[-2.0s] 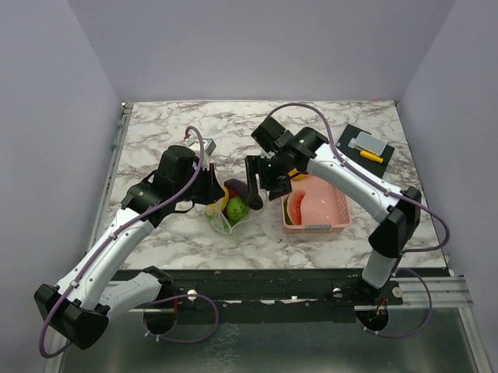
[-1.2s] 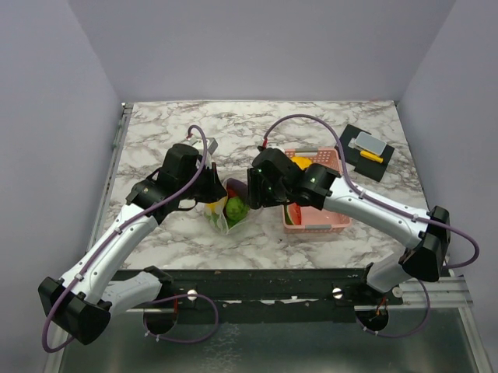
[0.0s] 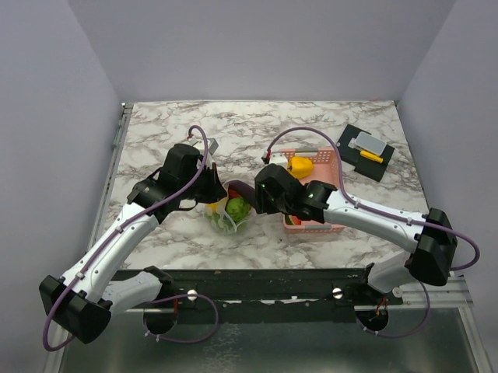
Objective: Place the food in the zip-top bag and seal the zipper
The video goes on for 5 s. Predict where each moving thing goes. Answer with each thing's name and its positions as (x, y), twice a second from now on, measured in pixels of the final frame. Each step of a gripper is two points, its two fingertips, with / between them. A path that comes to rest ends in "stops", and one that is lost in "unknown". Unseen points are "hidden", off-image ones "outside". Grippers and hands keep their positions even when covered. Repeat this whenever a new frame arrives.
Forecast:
purple eggplant: (244, 193) (240, 185) stops
robot's right gripper: (256, 203)/(266, 201) (247, 186)/(258, 185) (257, 190)/(268, 188) (247, 188)/(257, 187) (243, 185)/(258, 183) (253, 173)/(274, 172) (295, 184)/(316, 185) (296, 172)/(318, 174) (291, 159)/(316, 161) (291, 161)/(315, 164) (290, 167)/(312, 170)

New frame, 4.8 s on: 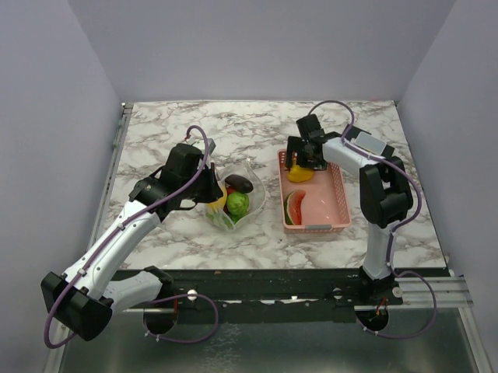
yellow bell pepper: (300, 173) (302, 176) (285, 179) (268, 183) (251, 186) (248, 195) (245, 204) (242, 211) stops
robot's right gripper: (290, 166)/(313, 169) (293, 168)/(315, 171) (293, 150)/(315, 152) (259, 164)/(280, 156) (236, 184)/(256, 172) (231, 196)/(253, 186) (229, 207)/(254, 197) (234, 194)/(261, 186) (267, 188)/(297, 185) (296, 197)/(321, 200) (291, 190)/(308, 196)

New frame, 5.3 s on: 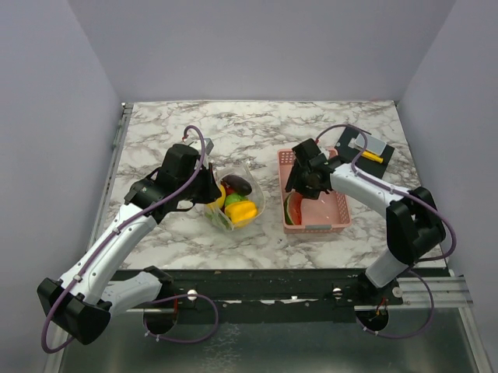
watermelon slice: (293, 207) (292, 209) (294, 206) (300, 198) (297, 195) (296, 194) (294, 195) (294, 195) (293, 195) (294, 191) (298, 168)
robot's right gripper: (289, 190)/(303, 195) (289, 196)/(293, 198) (295, 194)/(295, 194) (303, 184)/(303, 184) (310, 172)/(310, 172) (296, 173)/(319, 184) (292, 181)/(315, 193) (290, 180)/(310, 194) (290, 180)/(306, 193) (294, 180)/(305, 188) (301, 151)/(311, 159)

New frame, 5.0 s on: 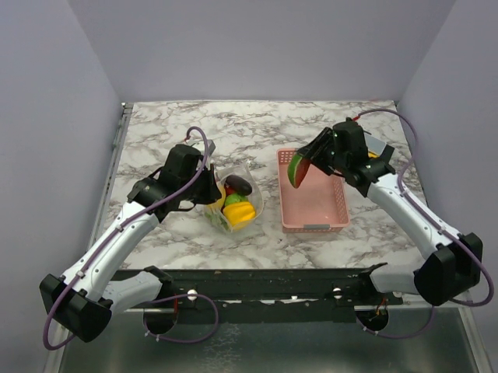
watermelon slice: (299, 169) (279, 158) (264, 160) (251, 172) (251, 195) (250, 215) (243, 216) (239, 210) (247, 211) (248, 204) (247, 204)
robot's left gripper: (221, 195)/(221, 195) (222, 193)/(222, 193) (227, 190)/(227, 190) (230, 188)/(230, 188) (231, 188)/(231, 188) (229, 191)/(229, 191) (228, 192)/(228, 192) stops
robot's right gripper: (301, 152)/(311, 160) (277, 147)/(287, 150) (262, 147)/(270, 146) (247, 172)/(253, 165) (245, 194)/(248, 185) (247, 216)/(248, 210) (235, 208)/(239, 208) (230, 199)/(238, 203) (231, 195)/(244, 197) (246, 186)/(260, 184) (270, 207)/(281, 205)

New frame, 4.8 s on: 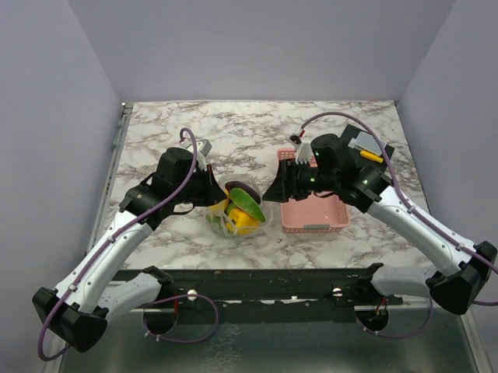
clear zip-top bag: (238, 206) (238, 206) (238, 206) (241, 203) (242, 201) (239, 183) (241, 192) (242, 188) (236, 199) stops
purple eggplant: (244, 192) (244, 192) (244, 193) (248, 190) (248, 187) (246, 168) (248, 176) (249, 176) (251, 191) stops
yellow bell pepper: (244, 221) (244, 221) (244, 221) (247, 217) (247, 217) (245, 202) (246, 209) (245, 208) (233, 218) (230, 215) (226, 215)
watermelon slice: (247, 204) (247, 204) (248, 204) (244, 196) (243, 195) (233, 180) (234, 188) (236, 187) (233, 194) (240, 194) (237, 197)
round green vegetable: (237, 211) (237, 211) (237, 211) hidden (253, 201) (248, 185) (250, 192) (250, 191) (246, 205) stops
pale green produce piece: (217, 221) (217, 221) (217, 221) (223, 221) hidden (223, 208) (230, 216) (231, 215) (230, 228) hidden hidden
robot's left gripper: (227, 195)/(227, 195) (227, 195)/(227, 195) (226, 196)/(226, 196) (221, 194)/(221, 194) (219, 190)/(219, 190) (224, 180)/(224, 180) (223, 199)/(223, 199) (225, 182)/(225, 182) (226, 178)/(226, 178) (228, 176)/(228, 176) (227, 180)/(227, 180)
robot's right gripper: (263, 197)/(275, 195) (270, 213)/(280, 212) (270, 213)/(273, 213) (267, 189)/(267, 189) (265, 182)/(265, 182) (257, 170)/(257, 170) (259, 187)/(259, 187) (259, 179)/(259, 179) (259, 198)/(259, 198) (251, 205)/(251, 205) (246, 205)/(255, 206)

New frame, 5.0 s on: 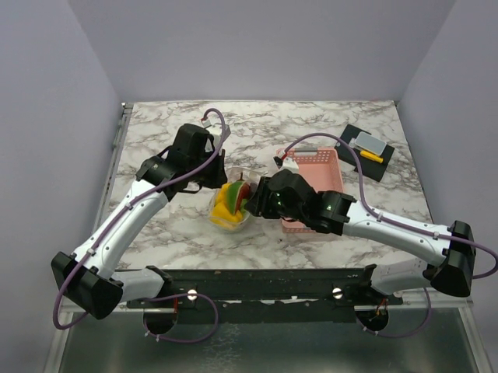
clear zip-top bag: (235, 199) (235, 200) (235, 200) (235, 201) (235, 202) (235, 202) (235, 202) (235, 208) (235, 216) (235, 223) (236, 230)
purple eggplant: (250, 191) (251, 193) (251, 193) (251, 193) (250, 194) (250, 194) (250, 194) (250, 201) (250, 210) (252, 217) (257, 223)
yellow bell pepper: (226, 215) (226, 217) (225, 217) (224, 217) (224, 218) (224, 218) (223, 218) (222, 223) (219, 230) (219, 236) (221, 243)
watermelon slice: (237, 197) (237, 198) (236, 199) (236, 199) (236, 200) (236, 200) (236, 200) (231, 204) (226, 210) (226, 216) (233, 225)
round green vegetable: (244, 206) (242, 207) (241, 207) (240, 208) (240, 208) (240, 209) (240, 209) (240, 218) (240, 228) (242, 237) (246, 242)
yellow pear-like fruit: (223, 197) (222, 197) (221, 197) (221, 197) (221, 197) (221, 197) (221, 197) (217, 207) (213, 219) (211, 230) (215, 236)
robot's left gripper: (227, 180)/(227, 180) (226, 181)/(226, 181) (225, 181)/(225, 181) (224, 183)/(224, 183) (224, 184)/(224, 184) (224, 184)/(224, 184) (224, 184)/(224, 184) (220, 179)/(221, 180) (205, 169)/(218, 175) (212, 168)/(227, 180) (232, 187)/(245, 202)
robot's right gripper: (246, 205)/(255, 206) (258, 190)/(274, 184) (264, 189)/(277, 172) (272, 185)/(277, 166) (268, 183)/(268, 165) (262, 183)/(261, 168) (261, 176)/(261, 176) (263, 179)/(263, 179) (253, 197)/(253, 197) (244, 195)/(244, 195) (254, 206)/(254, 206)

